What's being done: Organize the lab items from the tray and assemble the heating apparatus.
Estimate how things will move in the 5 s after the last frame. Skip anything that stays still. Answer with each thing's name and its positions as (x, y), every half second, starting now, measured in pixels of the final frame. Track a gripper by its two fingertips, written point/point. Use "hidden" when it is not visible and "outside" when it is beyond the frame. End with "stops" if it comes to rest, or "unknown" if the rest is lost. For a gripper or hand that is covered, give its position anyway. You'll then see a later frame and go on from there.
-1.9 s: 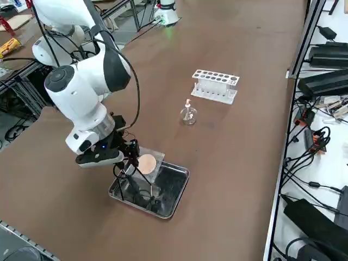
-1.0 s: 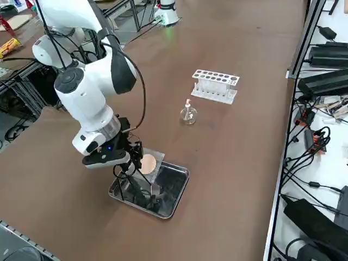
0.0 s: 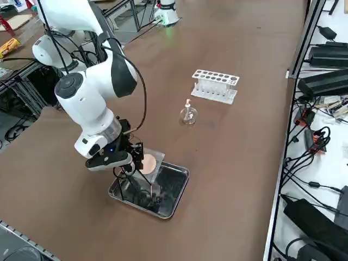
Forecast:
black metal tripod stand: (129, 178) (129, 178) (129, 178) (129, 178) (130, 178) (131, 177) (142, 157) (156, 128) (168, 102) (180, 90) (183, 93)
gripper: (131, 170)/(140, 168) (131, 170)/(140, 168) (132, 170)/(139, 169) (134, 170)/(139, 169) (136, 170)/(139, 169) (138, 169)/(140, 169) (150, 155)/(151, 154) (164, 118)/(166, 117) (178, 88)/(180, 87) (190, 77)/(191, 76) (192, 85)/(193, 84)

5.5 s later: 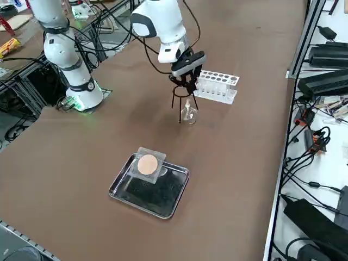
black metal tripod stand: (183, 100) (185, 102) (186, 104) (187, 105) (189, 107) (190, 108) stops
gripper: (192, 91)/(193, 90) (192, 97)/(194, 96) (195, 95)/(196, 94) (194, 98)/(196, 97) (192, 100)/(197, 98) (191, 100)/(198, 97) (193, 99)/(199, 96) (190, 94)/(208, 85) (181, 94)/(200, 85) (158, 116)/(175, 106) (147, 143)/(162, 132)

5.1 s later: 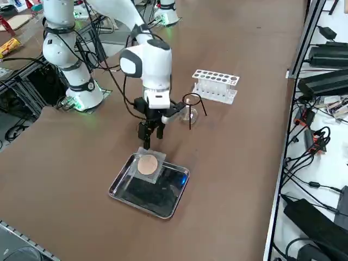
gripper: (147, 147)/(160, 137) (146, 153)/(157, 144) (146, 157)/(156, 149) (148, 157)/(156, 149) (149, 157)/(157, 150) (149, 159)/(155, 152) (149, 159)/(154, 154) (149, 158)/(154, 154) (150, 158)/(154, 154) (150, 158)/(154, 154) (153, 157)/(155, 154)

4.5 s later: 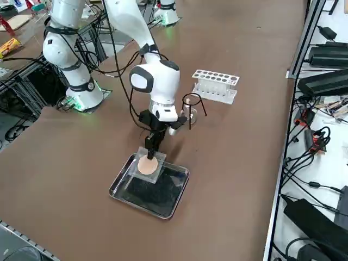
square wire gauze with beige centre: (147, 165) (148, 165) (149, 165) (152, 165) (155, 165) (161, 154) (171, 134) (182, 114) (190, 99) (198, 85) (202, 78)
gripper: (150, 158)/(154, 154) (153, 157)/(155, 154) (153, 157)/(156, 155) (156, 156)/(157, 155) (159, 155)/(160, 154) (157, 154)/(158, 154) (165, 141)/(165, 140) (183, 104)/(183, 104) (196, 75)/(196, 75) (203, 67)/(203, 67) (204, 67)/(204, 67)

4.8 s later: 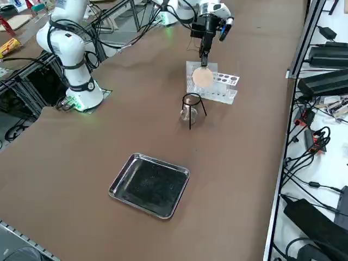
square wire gauze with beige centre: (202, 78) (201, 78) (198, 82) (194, 87) (191, 92) (190, 93) (190, 95) (189, 96) stops
gripper: (204, 67)/(204, 67) (203, 68)/(203, 68) (199, 73)/(199, 73) (195, 79)/(195, 80) (193, 83)/(193, 83) (192, 84)/(192, 84) (191, 85)/(191, 86) (190, 86)/(190, 88) (190, 84)/(190, 90) stops

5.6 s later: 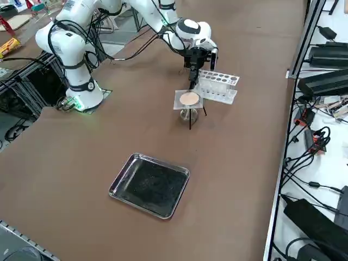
gripper: (191, 80)/(191, 92) (193, 80)/(193, 90) (193, 72)/(193, 82) (194, 53)/(193, 61) (191, 43)/(191, 49) (190, 53)/(191, 55) (186, 80)/(189, 76) (184, 106)/(188, 95) (184, 100)/(189, 87) (185, 86)/(190, 73) (184, 53)/(192, 41)

